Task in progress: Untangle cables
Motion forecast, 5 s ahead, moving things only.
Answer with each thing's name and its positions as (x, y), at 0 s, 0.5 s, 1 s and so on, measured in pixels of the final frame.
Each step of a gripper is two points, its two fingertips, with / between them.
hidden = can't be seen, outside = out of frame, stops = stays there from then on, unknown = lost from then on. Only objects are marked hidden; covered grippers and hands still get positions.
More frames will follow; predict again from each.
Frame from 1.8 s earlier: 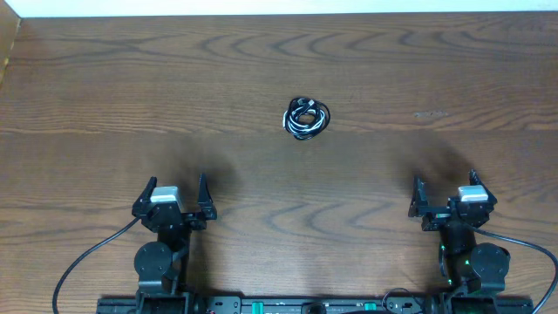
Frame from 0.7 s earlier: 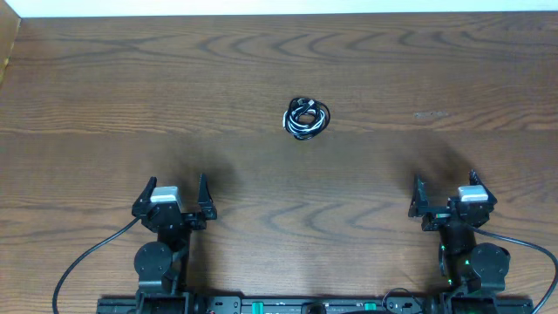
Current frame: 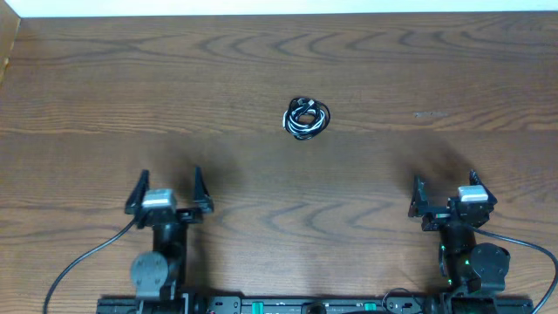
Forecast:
robot's left gripper: (148, 171)/(197, 168) (69, 189)/(126, 165) (48, 86)/(122, 73) (158, 45)/(210, 58) (188, 78)/(227, 74) (190, 87)/(227, 79) (191, 92)/(227, 81) (191, 91)/(227, 75) (191, 84)/(227, 69) stops
robot's right gripper: (417, 176)/(467, 173) (418, 176)/(468, 173) (418, 176)/(468, 173) (418, 176)/(468, 173) (418, 176)/(468, 173) (431, 170)/(494, 160) (461, 125)/(540, 112) (403, 55)/(455, 35) (318, 76)/(346, 71) (304, 85)/(335, 93) (304, 102)/(318, 108)

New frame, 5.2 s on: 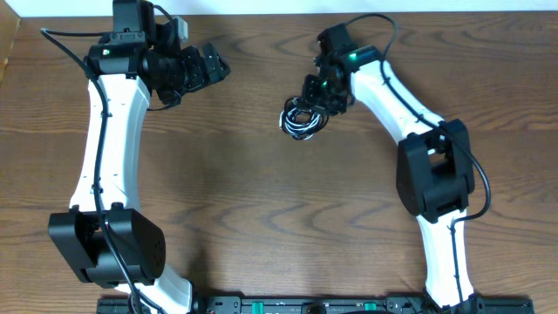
black USB cable: (305, 116) (304, 116) (309, 112) (310, 111) (310, 111) (310, 111) (310, 111) (302, 75) (297, 54) (319, 51) (364, 47)
thin black cable: (303, 120) (301, 119) (304, 117) (305, 116) (305, 116) (305, 116) (305, 116) (298, 88) (288, 84) (295, 91) (315, 86)
white cable: (301, 121) (299, 121) (303, 117) (303, 116) (303, 116) (303, 117) (303, 117) (300, 88) (287, 87) (304, 95) (324, 104)
robot's left gripper: (192, 84)/(228, 69) (192, 84)/(228, 69) (205, 85)/(238, 69) (215, 84)/(248, 69) stops
robot's right gripper: (299, 108)/(311, 111) (310, 112)/(310, 112) (297, 71)/(297, 71) (312, 52)/(328, 54) (301, 109)/(314, 111) (297, 106)/(309, 107) (302, 112)/(302, 112) (296, 69)/(296, 69) (295, 17)/(295, 17) outside outside

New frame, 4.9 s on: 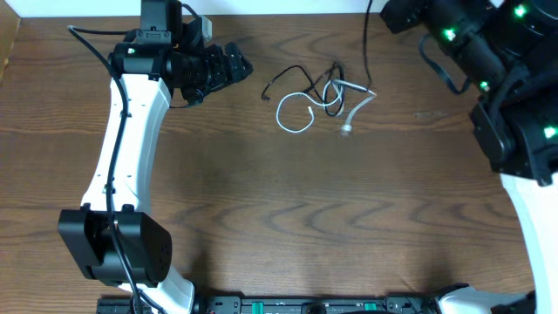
black USB cable: (362, 48) (373, 42) (448, 52) (453, 63) (471, 85) (392, 26) (352, 39) (326, 37) (312, 45) stops
thin black cable: (315, 87) (314, 81) (330, 91) stops
white cable: (323, 105) (330, 103) (338, 97) stops
robot's left gripper: (217, 82)/(251, 68) (217, 83)/(251, 69) (217, 83)/(251, 69) (217, 82)/(251, 68) (217, 82)/(251, 68) (252, 50)/(276, 54) (260, 4)/(277, 5) (262, 1)/(277, 1) outside/(280, 25) (275, 9)/(289, 38) (283, 15)/(293, 38)

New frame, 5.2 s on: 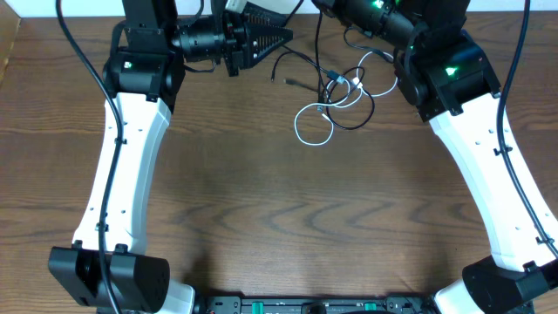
black USB cable: (310, 47) (306, 46) (299, 45) (288, 47) (275, 51) (249, 43) (241, 39) (242, 39) (244, 42) (252, 48) (253, 24)
robot's left gripper: (285, 20)/(290, 31) (282, 18)/(283, 19) outside/(279, 0) outside outside outside outside outside outside outside (178, 2)/(180, 1)
robot's right gripper: outside outside outside (300, 5)/outside (290, 43)/(327, 29) (274, 50)/(306, 28) (247, 56)/(271, 34) (239, 38)/(255, 21) (250, 29)/(250, 29) (260, 20)/(260, 20) outside

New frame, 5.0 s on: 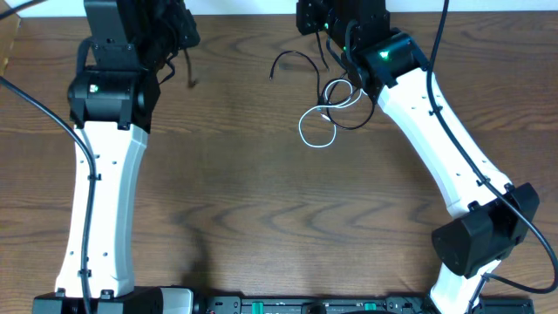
black USB cable: (253, 22) (260, 41) (265, 58) (259, 65) (253, 71) (247, 76) (242, 73) (237, 70) (236, 66) (216, 57) (174, 46)
robot's left gripper: (177, 3)/(179, 3) (165, 9)/(202, 1) (188, 14)/outside (222, 25)/outside (225, 21)/outside (211, 16)/outside (210, 13)/outside (206, 4)/outside outside outside outside
robot's right gripper: outside outside (245, 13)/(245, 13) (239, 12)/(239, 12) (228, 11)/(228, 11) (222, 10)/(222, 10) (215, 18)/(215, 18) (216, 20)/(216, 20) (218, 30)/(227, 19) (246, 21)/outside (286, 14)/outside

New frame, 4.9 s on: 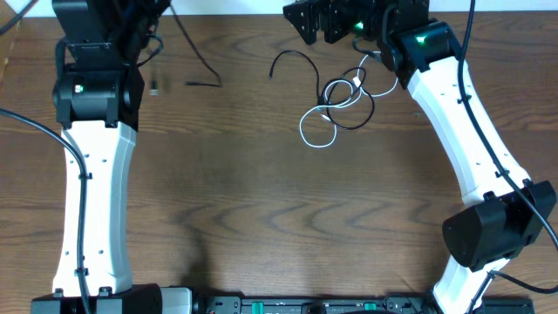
black USB cable: (185, 48) (149, 37) (139, 35) (129, 46) (106, 54) (102, 56) (102, 57) (99, 58) (82, 66) stops
robot's left gripper: outside outside outside (125, 35)/(133, 35) (140, 55)/(156, 55) (143, 50)/(162, 46) (160, 70)/(182, 70) (149, 70)/(169, 71) (132, 71)/(133, 71) (94, 52)/(109, 45) (118, 66)/(135, 51)
robot's right gripper: (286, 12)/outside (286, 17)/(322, 1) (288, 26)/(324, 11) (289, 29)/(324, 15) (289, 33)/(325, 19) (289, 33)/(324, 20) (288, 40)/(324, 27) (289, 43)/(324, 30) (288, 44)/(323, 31) (284, 47)/(319, 34) (300, 51)/(341, 41)

